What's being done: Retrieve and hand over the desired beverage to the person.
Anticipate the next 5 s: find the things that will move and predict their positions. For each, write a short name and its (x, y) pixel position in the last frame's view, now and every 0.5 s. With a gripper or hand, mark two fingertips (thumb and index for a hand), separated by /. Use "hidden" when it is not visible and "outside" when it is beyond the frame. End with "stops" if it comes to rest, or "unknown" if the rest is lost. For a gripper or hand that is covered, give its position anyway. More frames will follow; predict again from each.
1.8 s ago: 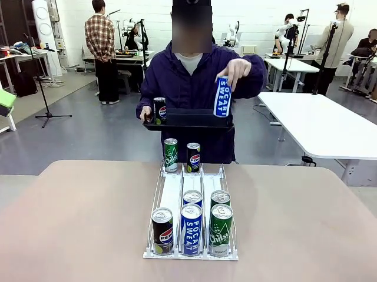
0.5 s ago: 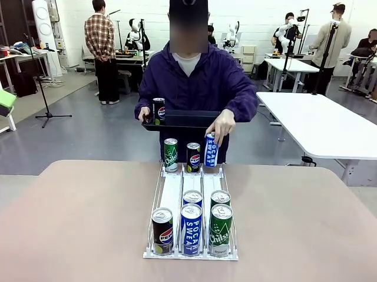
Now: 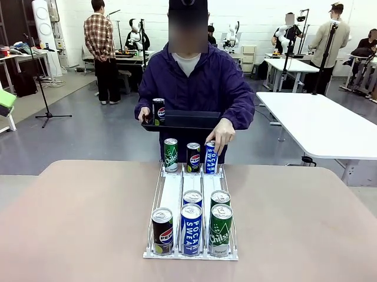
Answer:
black serving tray: (187, 121) (186, 122) (187, 124) (188, 122) (195, 119) (197, 119) (199, 118) stops
hand on the right: (206, 142)/(216, 152) (235, 115)/(234, 134) (228, 117)/(233, 129) (229, 113)/(234, 126) (233, 109)/(239, 123) (235, 108)/(241, 123) (237, 107)/(243, 122) stops
robot's left gripper: (11, 104)/(10, 113) (11, 104)/(10, 113) (19, 111)/(17, 118) (125, 153)/(102, 154) (174, 174)/(136, 172) (179, 175)/(141, 173) (180, 175)/(142, 172) (190, 191)/(153, 186) (200, 203)/(165, 200) (213, 214)/(177, 211) (211, 216)/(176, 212)

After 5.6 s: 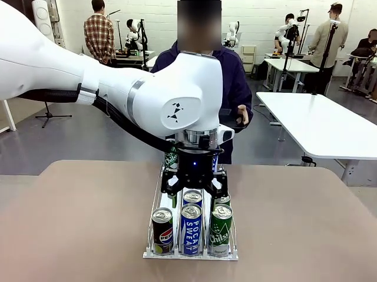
blue Pocari Sweat can: (191, 230) (191, 230) (191, 230) (191, 230) (190, 227) (191, 216) (192, 205) (189, 173) (187, 141) (187, 135) (186, 135)
blue Pocari Sweat can: (192, 214) (192, 214) (192, 214) (192, 214) (192, 215) (191, 217) (191, 219) (191, 224) (191, 229) stops
black serving tray: (201, 119) (201, 119) (201, 119) (201, 119) (201, 119) (201, 118) (201, 118) (201, 117) (200, 115) (195, 123) (189, 140)
black Pepsi can: hidden hidden hidden hidden hidden hidden (170, 108) (169, 107) (169, 106) (160, 113) (149, 129)
hand on the left: outside outside outside outside outside outside outside outside (154, 106)/(150, 116) (145, 113)/(141, 123) (132, 129)/(128, 139)
hand on the right: (239, 107)/(245, 123) (239, 107)/(245, 123) (240, 107)/(246, 123) (240, 107)/(246, 123) (240, 107)/(246, 123) (239, 107)/(246, 123) (239, 106)/(246, 123) (242, 105)/(248, 122) (245, 104)/(250, 120) (243, 112)/(253, 127) (242, 131)/(253, 143)
robot's left gripper: (212, 210)/(177, 207) (210, 211)/(175, 208) (207, 216)/(172, 213) (198, 222)/(180, 220) (201, 218)/(180, 216) (201, 218)/(180, 216) (204, 191)/(182, 189) (196, 123)/(172, 122) (196, 119)/(172, 119) stops

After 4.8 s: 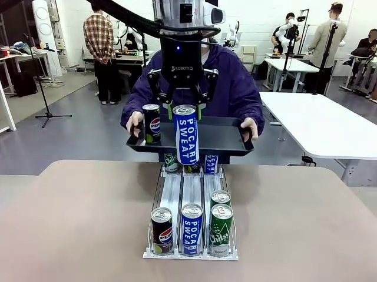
blue Pocari Sweat can: (186, 135) (186, 135) (186, 136) (186, 136) (188, 136) (190, 140) (191, 142) (193, 139) (195, 124) (205, 112) (230, 106)
black serving tray: (190, 136) (186, 147) (186, 149) (186, 151) (187, 152) (187, 153) (188, 153) (189, 148) (191, 133) (201, 123) (222, 118)
black Pepsi can: (152, 124) (145, 137) (145, 140) (144, 142) (145, 142) (145, 143) (146, 143) (149, 139) (153, 124) (168, 113) (198, 109)
hand on the left: (135, 125)/(131, 133) (127, 136)/(123, 146) (127, 138)/(123, 148) (127, 139)/(123, 149) (127, 140)/(123, 150) (128, 141)/(124, 151) (129, 141)/(124, 150) (132, 137)/(127, 146) (137, 122)/(132, 133) (150, 114)/(148, 124) (175, 112)/(180, 124)
hand on the right: (242, 126)/(254, 139) (241, 139)/(253, 149) (242, 141)/(254, 152) (242, 143)/(255, 154) (243, 144)/(257, 155) (243, 146)/(257, 157) (244, 146)/(257, 157) (243, 142)/(256, 153) (241, 127)/(253, 138) (242, 114)/(254, 125) (248, 105)/(262, 116)
robot's left gripper: (197, 119)/(174, 118) (197, 119)/(174, 118) (197, 119)/(174, 118) (196, 122)/(173, 122) (198, 119)/(178, 119) (199, 129)/(181, 127) (203, 126)/(183, 123) (208, 122)/(178, 119) (211, 113)/(180, 110) (163, 129)/(128, 126) (141, 146)/(106, 142)

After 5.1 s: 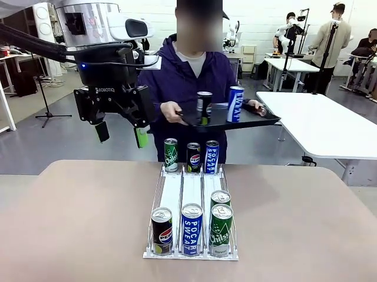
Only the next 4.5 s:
blue Pocari Sweat can: (235, 105) (265, 102) (284, 102) (297, 103) (316, 110) (329, 113) (333, 116) (335, 119) stops
black serving tray: (226, 117) (255, 113) (270, 111) (287, 113) (313, 120) (325, 125) (329, 127) (332, 129) stops
black Pepsi can: (204, 109) (248, 109) (280, 109) (305, 111) (329, 118) (342, 123) (346, 126) (349, 129) stops
hand on the left: (180, 112)/(187, 124) (224, 113)/(229, 124) (263, 118)/(267, 125) (299, 122)/(296, 127) (327, 130)/(322, 135) (340, 135)/(337, 142) (344, 138)/(342, 145) (347, 140)/(346, 148) stops
hand on the right: (249, 103)/(263, 114) (272, 104)/(279, 107) (274, 99)/(276, 103) (275, 102)/(281, 105) (291, 106)/(295, 110) (304, 109)/(309, 112) (307, 112)/(311, 115) (310, 114)/(313, 117) stops
robot's left gripper: (142, 146)/(106, 142) (142, 146)/(106, 142) (117, 126)/(89, 122) (28, 112)/(19, 110) outside outside stops

